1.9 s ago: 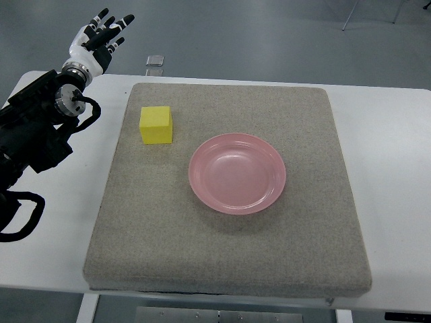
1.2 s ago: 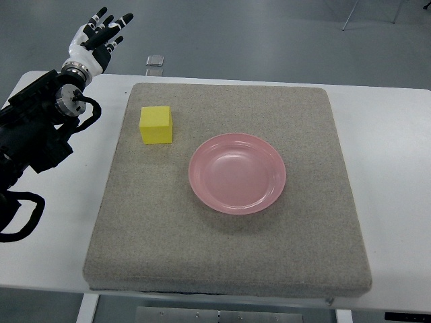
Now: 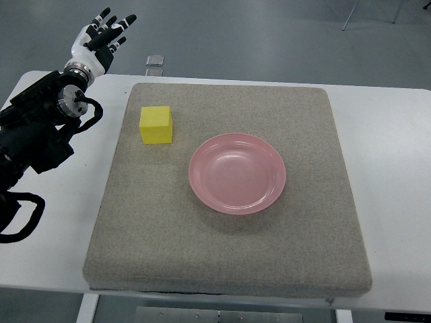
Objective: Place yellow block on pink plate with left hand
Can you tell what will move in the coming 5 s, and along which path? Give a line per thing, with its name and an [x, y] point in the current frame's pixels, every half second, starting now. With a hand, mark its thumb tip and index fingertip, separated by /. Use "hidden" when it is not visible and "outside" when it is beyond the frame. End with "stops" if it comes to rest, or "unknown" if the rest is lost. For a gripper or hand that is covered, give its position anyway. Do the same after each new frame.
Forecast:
yellow block: [156, 124] [156, 124] [156, 124] [158, 124] [157, 124] [156, 125] [156, 125] [156, 126] [152, 126] [160, 111] [195, 117]
black and white robot hand: [135, 16]/[109, 9] [144, 25]/[119, 12] [176, 66]/[162, 32] [165, 109]/[175, 68] [154, 109]/[170, 67] [150, 117]/[170, 76] [151, 127]/[171, 92] [151, 138]/[173, 108] [153, 133]/[169, 113] [162, 118]/[177, 98] [194, 124]/[213, 104]

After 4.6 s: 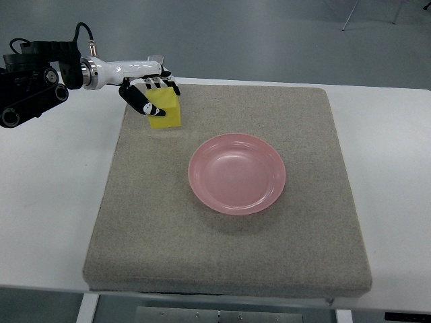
yellow block: [163, 107] [204, 120] [226, 146] [236, 162] [234, 166] [235, 167] stops
black and white robot hand: [164, 114]/[179, 94] [202, 128]/[223, 107] [223, 154]/[245, 135] [233, 170]/[256, 152] [224, 168]/[246, 146] [201, 140]/[216, 109] [177, 113]/[187, 72] [160, 86]/[158, 40] [156, 55]/[134, 21] [136, 51]/[113, 35] [121, 43]/[99, 38]

